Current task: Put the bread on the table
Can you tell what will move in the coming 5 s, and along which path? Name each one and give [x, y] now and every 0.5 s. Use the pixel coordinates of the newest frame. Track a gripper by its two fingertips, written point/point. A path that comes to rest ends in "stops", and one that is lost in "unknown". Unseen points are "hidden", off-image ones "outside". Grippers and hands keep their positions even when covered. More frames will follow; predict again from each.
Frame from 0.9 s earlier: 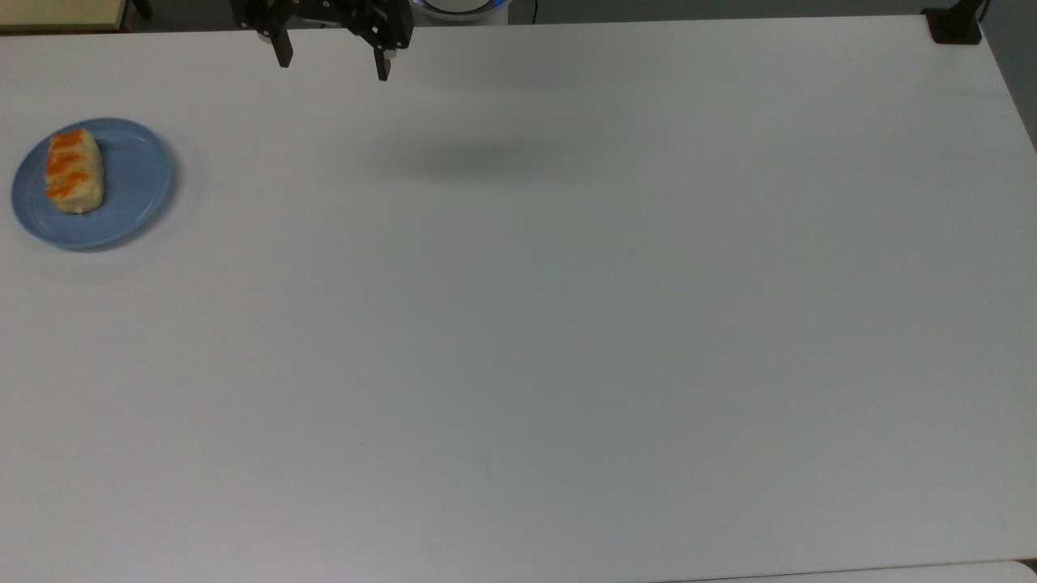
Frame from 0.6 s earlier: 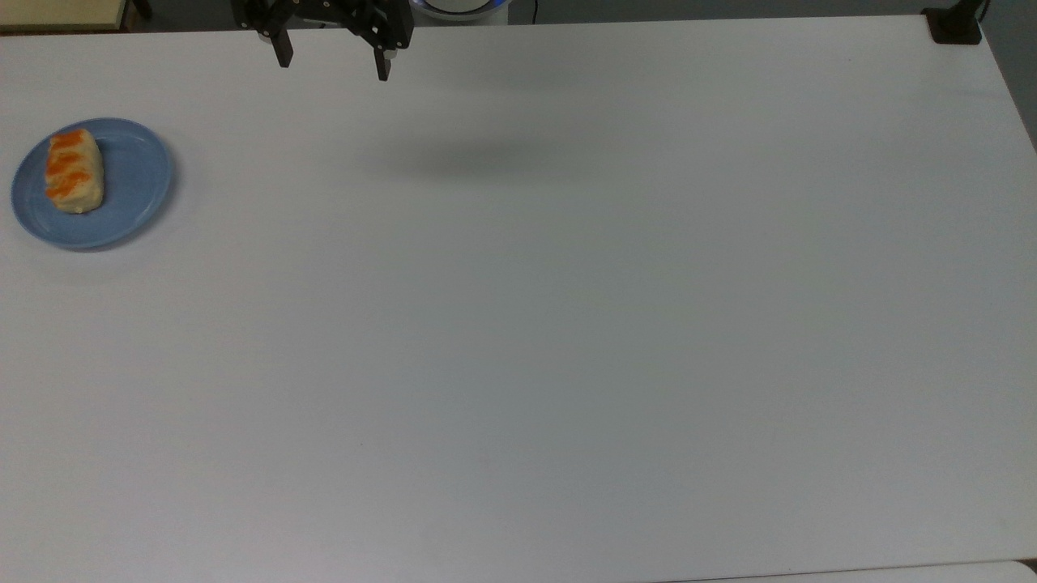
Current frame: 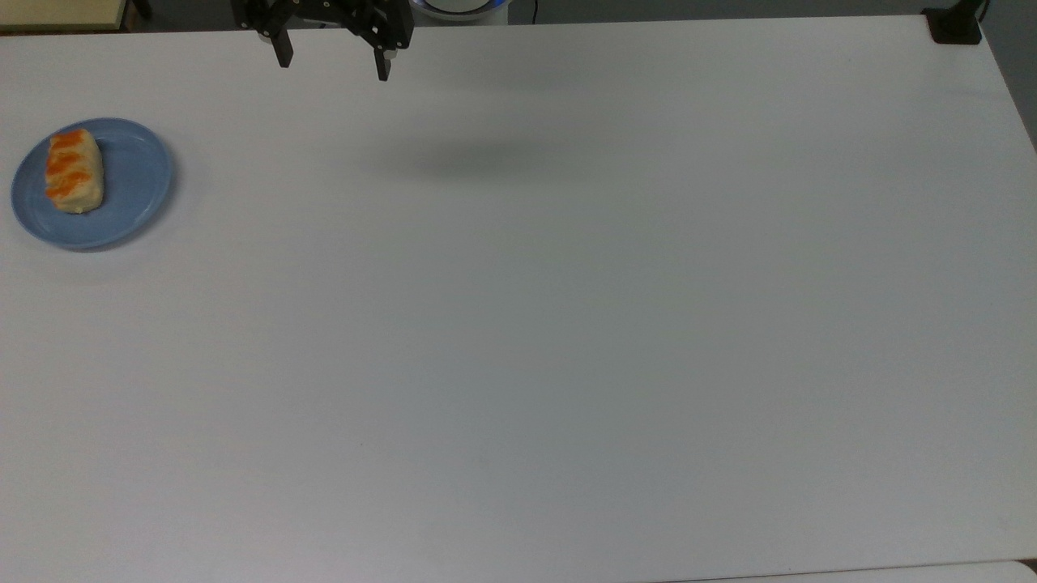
gripper: [291, 63]/[379, 75] [291, 63]/[379, 75] [291, 63]/[379, 75] [291, 63]/[379, 75] [284, 62]/[372, 75] [147, 41]/[240, 41] [38, 68]/[126, 74] [31, 127]/[109, 135] [26, 152]/[102, 160] [48, 165]/[96, 171] [56, 163]/[88, 168]

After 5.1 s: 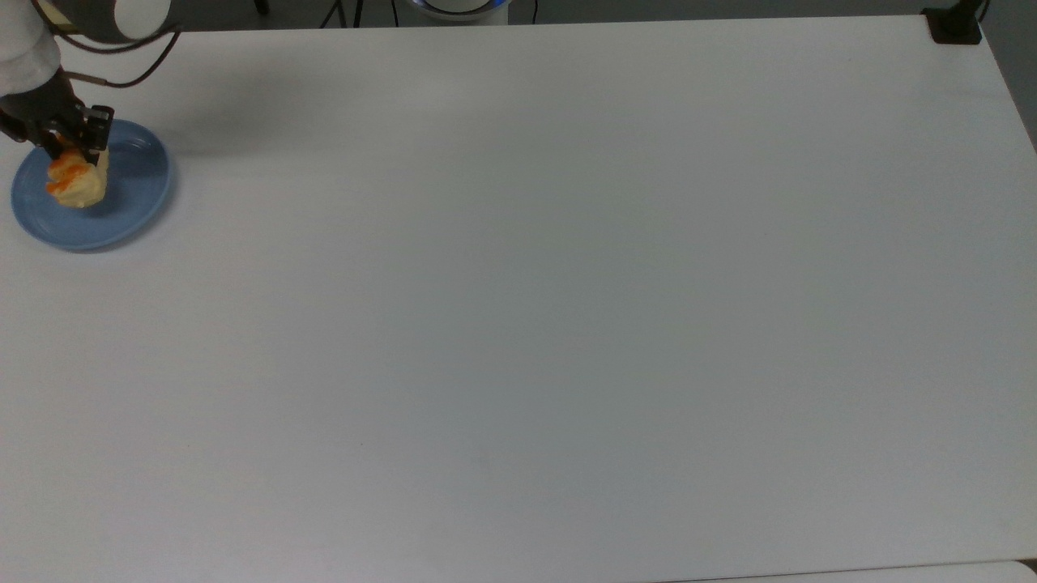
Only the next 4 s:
golden bread roll: [78, 167] [83, 147] [91, 187] [208, 247] [279, 273] [287, 274] stops
gripper: [60, 160]/[92, 164] [57, 130]/[88, 134] [74, 174]/[101, 181] [194, 243]/[223, 246] [260, 267]/[288, 266] [246, 267]/[304, 267] [212, 185]/[281, 208] [183, 60]/[258, 88] outside/[310, 8]

